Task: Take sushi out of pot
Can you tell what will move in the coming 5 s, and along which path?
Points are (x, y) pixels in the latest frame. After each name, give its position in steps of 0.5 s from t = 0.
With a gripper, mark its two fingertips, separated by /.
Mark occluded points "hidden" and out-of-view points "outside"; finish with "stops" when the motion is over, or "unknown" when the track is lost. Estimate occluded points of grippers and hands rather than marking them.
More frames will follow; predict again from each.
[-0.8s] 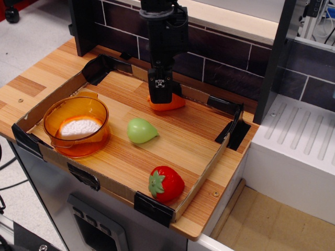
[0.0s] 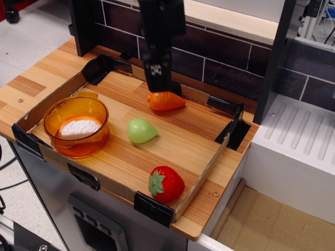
salmon sushi toy: (80, 129) (80, 129) (80, 129) (80, 129) (80, 129) (80, 129) (82, 128) (83, 116) (88, 74) (100, 63) (108, 76)
black robot gripper: (159, 90)/(164, 74) (120, 82)/(129, 65) (59, 95)/(73, 74) (56, 108)/(71, 86) (64, 122)/(77, 99) (75, 137)/(86, 114) (75, 142)/(84, 121) (75, 128)/(82, 114) (83, 86)/(89, 73) (96, 75)/(101, 61) (106, 87)/(110, 74)

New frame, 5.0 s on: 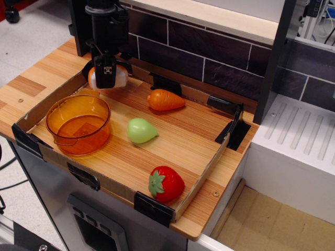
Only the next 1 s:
salmon sushi toy: (108, 76) (110, 84) (108, 90)

